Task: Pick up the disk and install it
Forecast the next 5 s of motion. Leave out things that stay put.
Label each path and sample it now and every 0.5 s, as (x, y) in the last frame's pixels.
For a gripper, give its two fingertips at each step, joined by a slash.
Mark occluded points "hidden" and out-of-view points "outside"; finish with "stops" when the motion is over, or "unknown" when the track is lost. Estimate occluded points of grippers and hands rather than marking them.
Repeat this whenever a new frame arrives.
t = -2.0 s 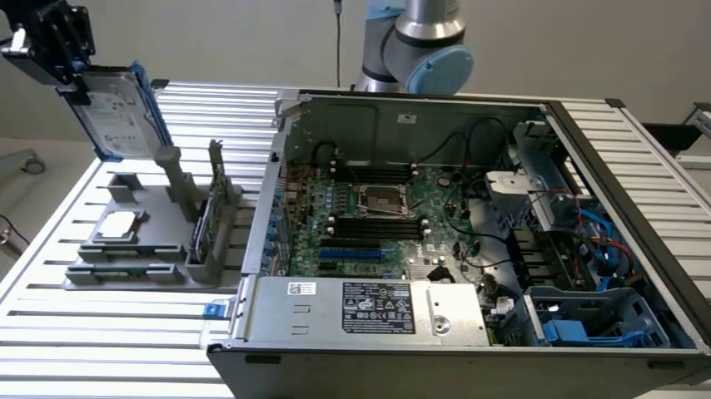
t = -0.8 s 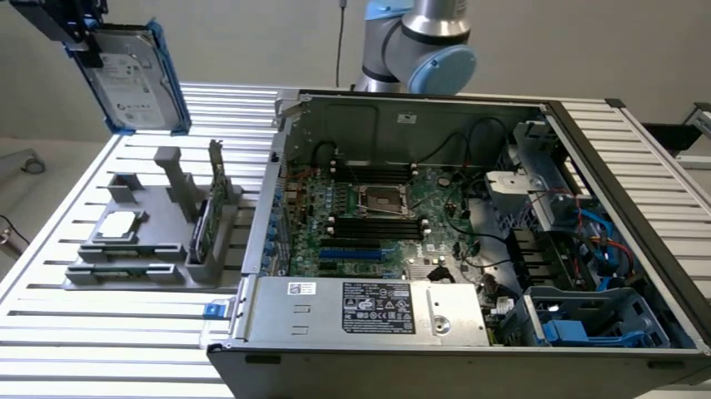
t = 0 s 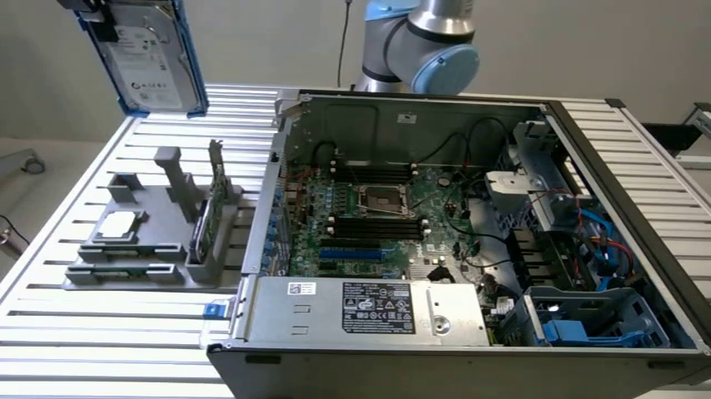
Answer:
hard disk in blue caddy: (148, 57) (154, 48) (157, 43) (172, 42) (190, 42) (209, 44) (227, 46) (245, 50) (262, 53) (280, 57) (297, 62)
gripper: (121, 41)/(114, 50) (127, 25)/(120, 34) (128, 19)/(120, 28) (145, 20)/(139, 29) (165, 21)/(159, 31) (185, 23)/(180, 33) (205, 24)/(200, 35) (224, 27)/(221, 38) (242, 32)/(239, 42) (255, 38)/(253, 49) (270, 44)/(268, 55)

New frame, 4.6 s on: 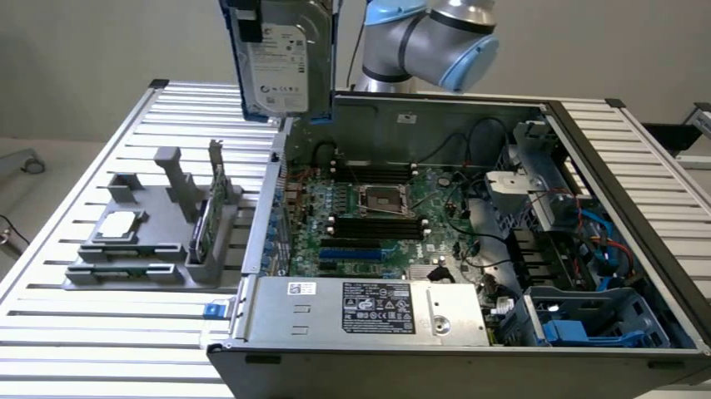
hard disk in blue caddy: (283, 58) (300, 64) (317, 70) (334, 77) (352, 84) (372, 92) (391, 100) (411, 109) (428, 118) (444, 127) (461, 139)
gripper: (258, 39)/(256, 50) (273, 45)/(271, 57) (289, 52)/(287, 64) (306, 59)/(305, 72) (323, 67)/(323, 80) (341, 74)/(342, 88) (360, 83)/(361, 97) (379, 91)/(381, 105) (393, 100)/(397, 115) (408, 110)/(412, 126) (424, 121)/(428, 138)

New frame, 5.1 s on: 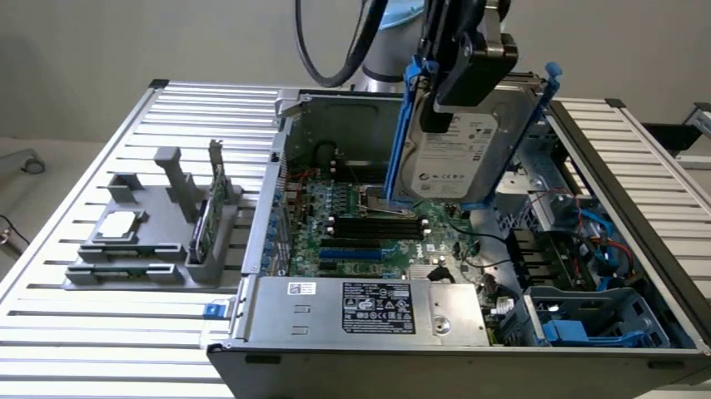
hard disk in blue caddy: (464, 141) (484, 153) (503, 166) (523, 178) (540, 193) (557, 207) (573, 222) (590, 237) (606, 244) (622, 250) (624, 254)
gripper: (427, 123)/(432, 140) (444, 135)/(449, 153) (461, 147)/(468, 167) (480, 160)/(487, 181) (498, 173)/(506, 195) (515, 188)/(525, 211) (533, 204)/(544, 228) (551, 220)/(564, 247) (576, 229)/(590, 256) (602, 231)/(617, 258) (609, 235)/(624, 262)

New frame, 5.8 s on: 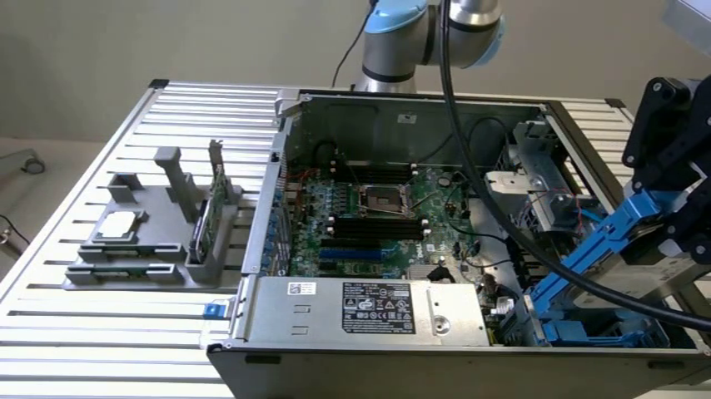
hard disk in blue caddy: (627, 259) (626, 259) (625, 258) (624, 257) (624, 258) (624, 260) (623, 261) (622, 263) (620, 266) (617, 269) (613, 274)
gripper: (610, 240)/(625, 266) (610, 242)/(625, 268) (608, 239)/(623, 265) (609, 237)/(623, 262) (608, 238)/(622, 263) (607, 240)/(621, 265) (608, 240)/(622, 265) (606, 243)/(619, 267) (602, 246)/(616, 271) (599, 251)/(612, 275) (593, 256)/(606, 280)

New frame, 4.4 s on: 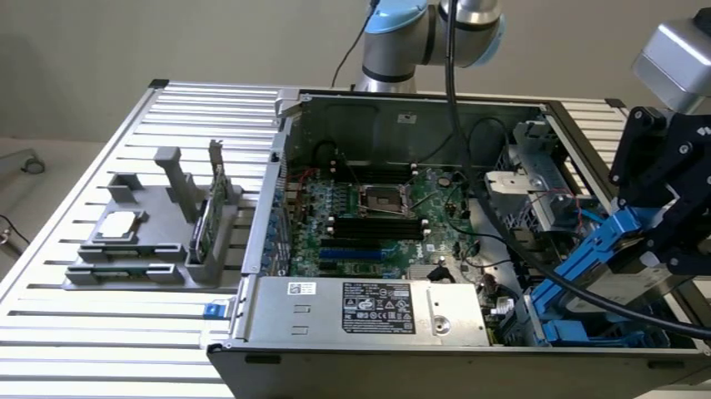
hard disk in blue caddy: (618, 268) (614, 273) (610, 277) (608, 282) (586, 299) (569, 314) stops
gripper: (600, 249)/(613, 274) (594, 255)/(607, 279) (588, 259)/(600, 283) (583, 263)/(595, 287) (577, 260)/(596, 297) (574, 255)/(598, 304) (574, 255)/(597, 305) (576, 263)/(592, 298) stops

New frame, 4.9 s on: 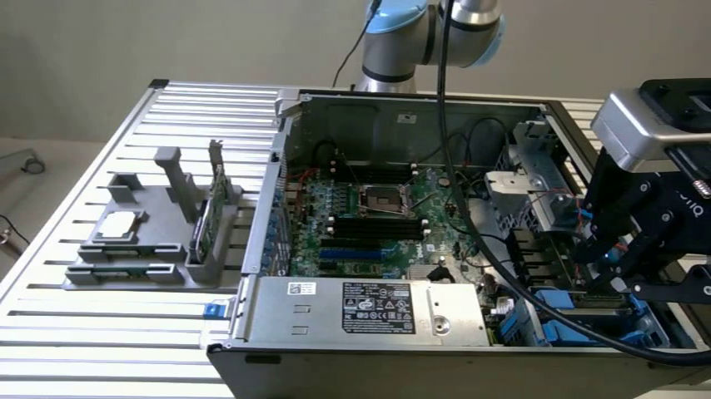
gripper: (577, 267)/(590, 294) (577, 267)/(590, 294) (579, 266)/(589, 294) (580, 266)/(588, 293) (582, 267)/(587, 293) (584, 267)/(586, 293) (585, 268)/(585, 292) (587, 268)/(584, 292) (589, 269)/(583, 292) stops

